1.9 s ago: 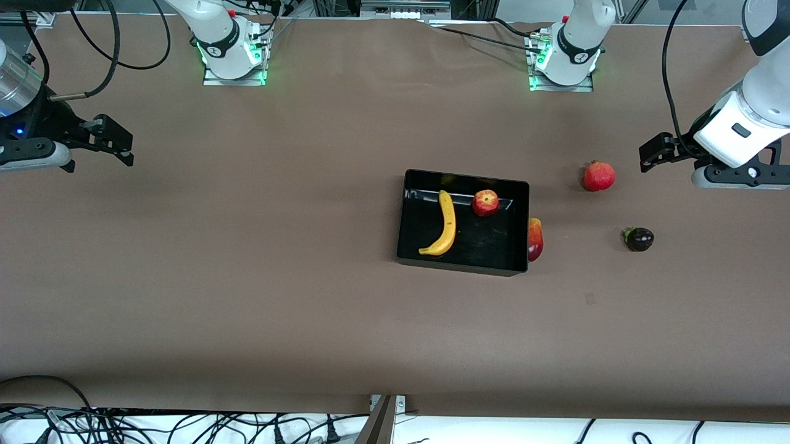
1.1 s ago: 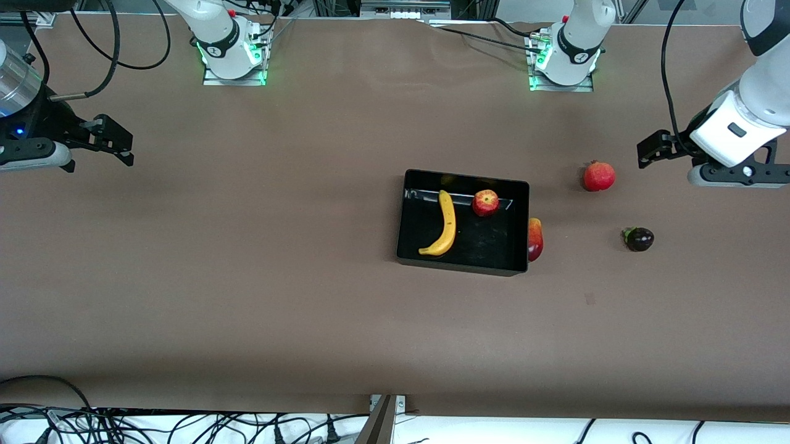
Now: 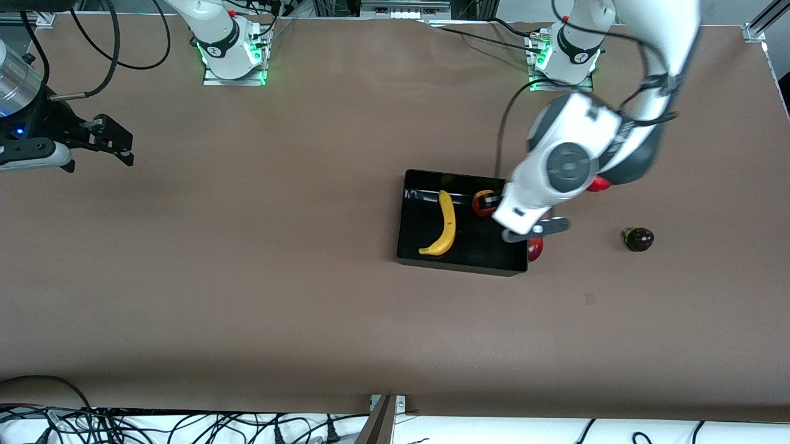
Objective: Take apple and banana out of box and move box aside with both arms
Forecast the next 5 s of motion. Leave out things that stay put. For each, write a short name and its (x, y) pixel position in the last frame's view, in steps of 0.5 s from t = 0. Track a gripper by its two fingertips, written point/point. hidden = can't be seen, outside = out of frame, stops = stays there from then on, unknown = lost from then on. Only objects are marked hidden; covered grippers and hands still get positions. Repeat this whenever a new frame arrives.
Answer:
red-yellow apple: (485, 202) (485, 202) (485, 202) (487, 204) (489, 206) hidden (580, 222) (571, 221) stops
robot's left gripper: (487, 203)/(523, 195) (462, 202)/(495, 200) (466, 201)/(499, 206) (471, 200)/(495, 203) (484, 205)/(508, 206) (560, 217)/(587, 221) (566, 219)/(588, 224) (558, 217)/(590, 223) (510, 203)/(548, 214) (446, 214)/(478, 224) (437, 213)/(467, 223)

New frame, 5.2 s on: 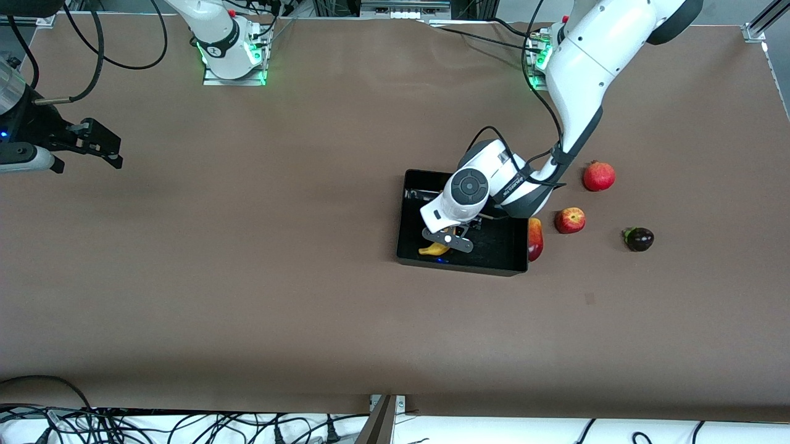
yellow banana: (443, 226) (443, 222) (465, 218) (537, 227) (604, 265) (590, 268) stops
robot's left gripper: (437, 214)/(466, 223) (445, 218)/(457, 222) (462, 211)/(475, 215) (546, 216)/(560, 218) (605, 261)/(617, 265) (588, 262)/(611, 270) (592, 243)/(631, 258) (639, 192)/(689, 204) (650, 172)/(700, 174) (643, 168)/(691, 169) (644, 168)/(692, 169)
robot's right gripper: (65, 170)/(118, 166) (69, 172)/(121, 168) (77, 174)/(129, 169) (101, 172)/(152, 165) (127, 181)/(176, 171) (141, 182)/(188, 171) (147, 183)/(193, 172) (150, 183)/(195, 172) (207, 181)/(251, 174) (315, 195)/(355, 194) (374, 194)/(409, 197)

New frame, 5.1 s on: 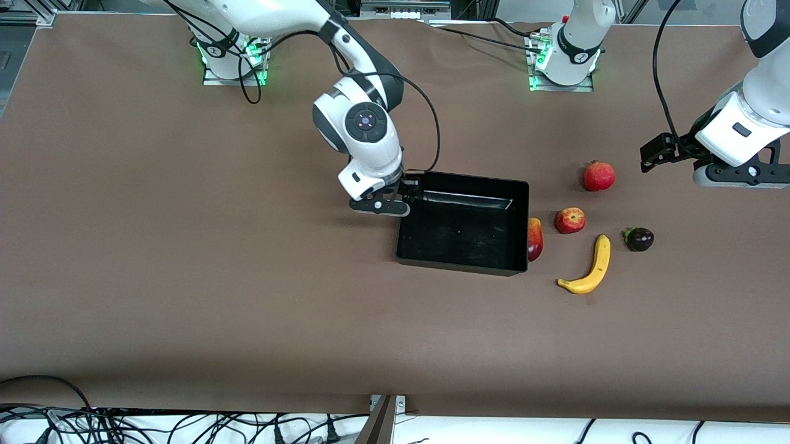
black plastic box: (463, 222) (460, 226) (450, 232) (403, 239) (323, 239) (267, 225) (224, 215) stops
robot's right gripper: (377, 195)/(411, 198) (393, 199)/(411, 202) (396, 209)/(397, 210) (339, 217)/(341, 217) (240, 231)/(243, 231) (183, 220)/(185, 219) (169, 201)/(171, 201) (170, 202)/(173, 202) (153, 215)/(178, 214) (127, 205)/(168, 200) (110, 177)/(155, 169)

